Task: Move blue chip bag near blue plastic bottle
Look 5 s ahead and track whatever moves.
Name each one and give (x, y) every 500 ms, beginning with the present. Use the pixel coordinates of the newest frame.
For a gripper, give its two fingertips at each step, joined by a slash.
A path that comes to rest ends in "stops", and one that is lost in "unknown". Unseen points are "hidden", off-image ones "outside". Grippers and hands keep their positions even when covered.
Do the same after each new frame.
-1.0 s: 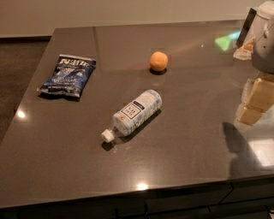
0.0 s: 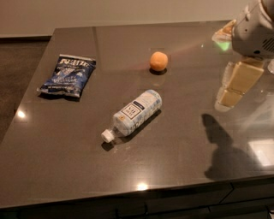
robot gripper: (221, 109)/(214, 39) (194, 93)/(185, 25) (166, 82)/(154, 18) (145, 81)/(128, 23) (129, 82)/(107, 30) (122, 80)/(94, 33) (120, 77)/(88, 33) (116, 74)/(83, 33) (110, 71)/(74, 35) (104, 75)/(64, 46) (100, 80)/(58, 57)

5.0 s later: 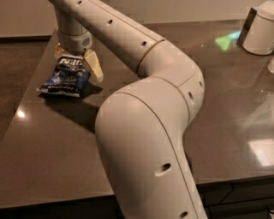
blue chip bag: (69, 76) (69, 76) (70, 76) (70, 75) (71, 72) (82, 70) (92, 68) (102, 69) (110, 76) (110, 81) (111, 86)
robot gripper: (100, 80)/(58, 57) (97, 85)/(52, 67) (89, 88)/(54, 75) (80, 86)/(59, 79) (74, 80)/(62, 76) (83, 77)/(72, 72) (93, 74)/(81, 69) (101, 74)/(90, 70) (109, 81)/(98, 77) (109, 85)/(98, 80) (110, 89)/(99, 84)

